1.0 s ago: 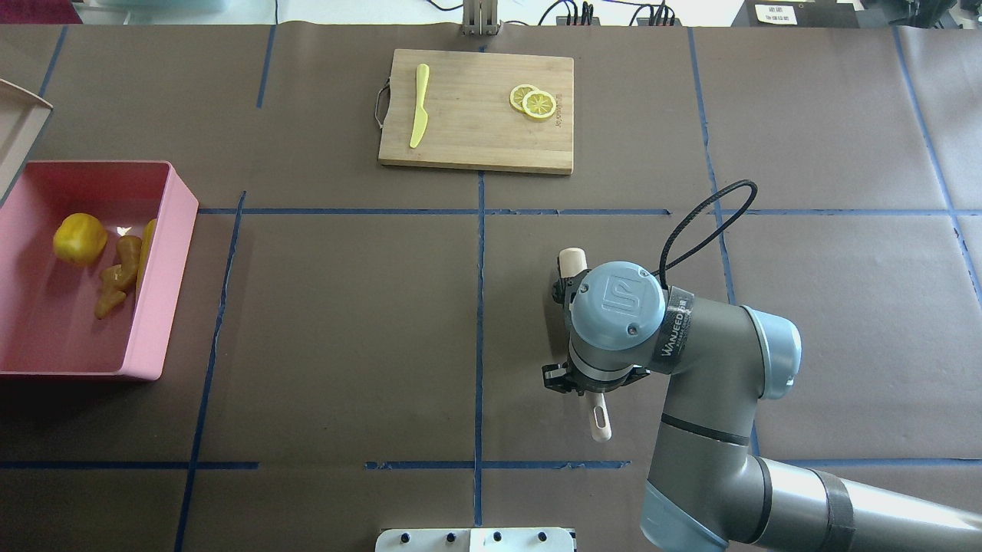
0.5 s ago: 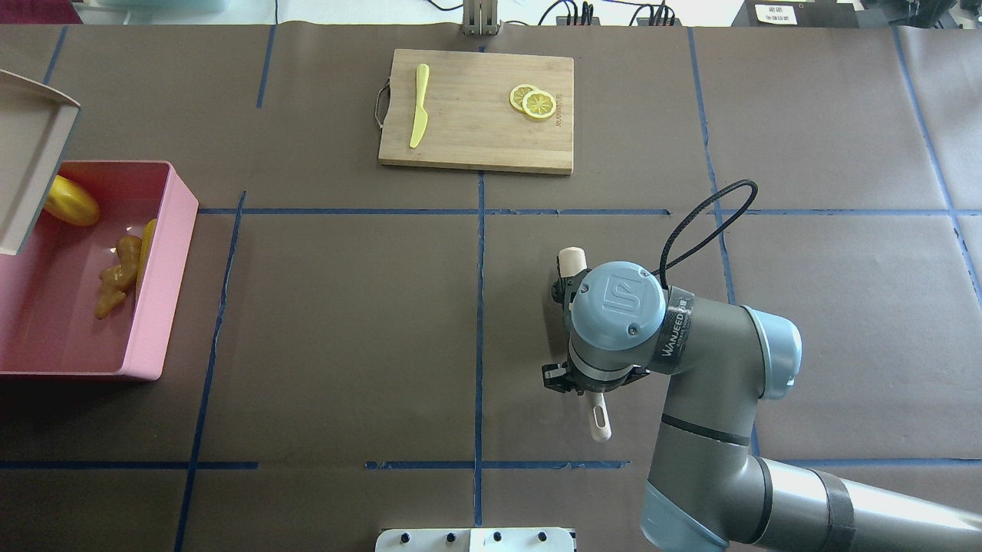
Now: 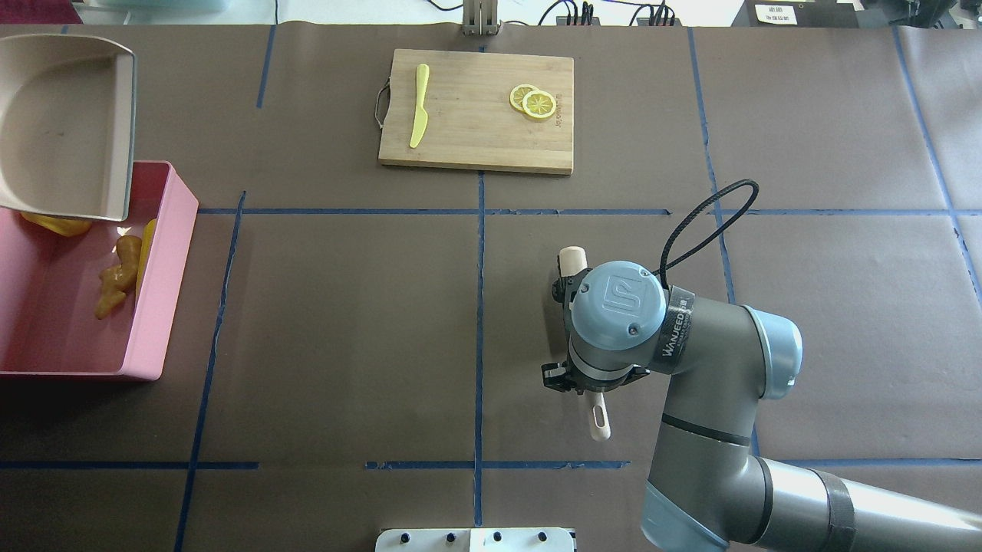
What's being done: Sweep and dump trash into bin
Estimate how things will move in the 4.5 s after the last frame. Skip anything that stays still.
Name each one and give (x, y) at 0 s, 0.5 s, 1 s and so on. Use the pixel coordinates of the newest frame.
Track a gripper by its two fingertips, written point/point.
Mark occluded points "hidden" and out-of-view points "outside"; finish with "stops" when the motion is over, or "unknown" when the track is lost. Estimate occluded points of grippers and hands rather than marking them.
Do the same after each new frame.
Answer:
beige dustpan: (43, 124) (147, 156) (245, 226) (315, 273) (372, 301) (389, 311) (395, 316) (410, 326) stops
robot's left gripper: outside (56, 167)/(54, 189) (154, 239)/(150, 259) (223, 278)/(220, 298) (287, 296)/(285, 315) (305, 302)/(302, 322) (310, 308)/(307, 327) (324, 317)/(322, 336) (327, 314)/(324, 342) (325, 286)/(319, 345)
robot's right gripper: (578, 390)/(595, 388) (577, 392)/(594, 390) (575, 393)/(592, 391) (572, 392)/(588, 390) (566, 389)/(583, 387) (564, 383)/(581, 382) stops

